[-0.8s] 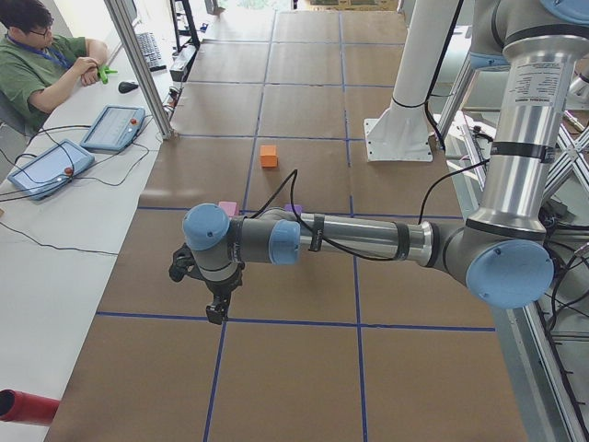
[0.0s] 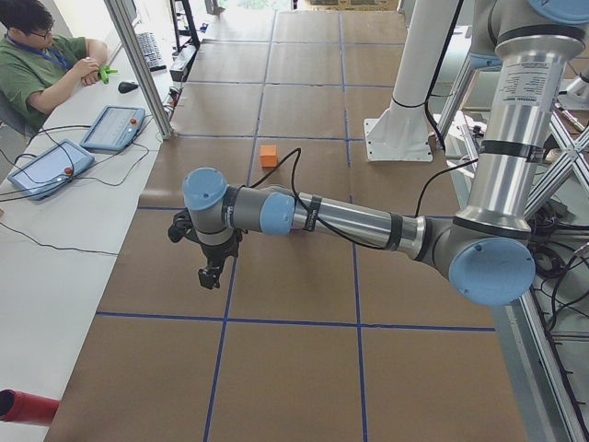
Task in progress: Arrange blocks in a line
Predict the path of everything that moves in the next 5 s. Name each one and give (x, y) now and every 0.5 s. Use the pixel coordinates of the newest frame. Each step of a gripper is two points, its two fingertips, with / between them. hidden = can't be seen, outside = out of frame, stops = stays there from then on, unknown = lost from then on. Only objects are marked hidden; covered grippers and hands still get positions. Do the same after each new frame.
orange block: (269, 156) (269, 156) (269, 156) (269, 156) (269, 156) (268, 156) (265, 160) (258, 179) (259, 200) (260, 217) (260, 218)
black robot gripper: (208, 288)/(216, 284) (226, 232)/(232, 230) (243, 176)/(248, 177) (255, 163)/(258, 160) (266, 160)/(267, 152) (267, 161)/(267, 152) (264, 167)/(265, 158) (255, 186)/(258, 176) (255, 207)/(259, 197) (254, 224)/(259, 214) (249, 225)/(253, 216)

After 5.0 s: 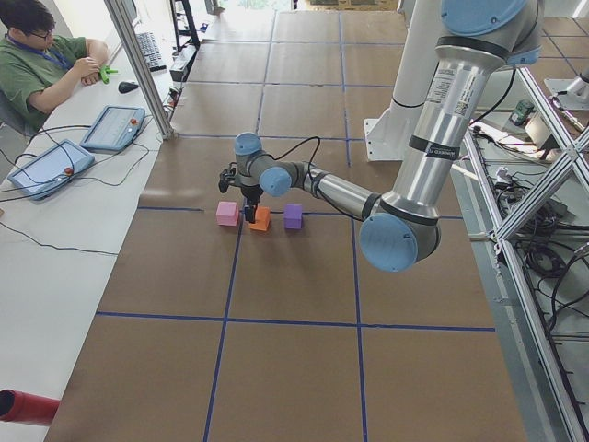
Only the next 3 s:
black robot gripper: (249, 222)/(253, 214) (241, 260)/(246, 252) (233, 298)/(238, 290) (225, 336)/(230, 328) stops

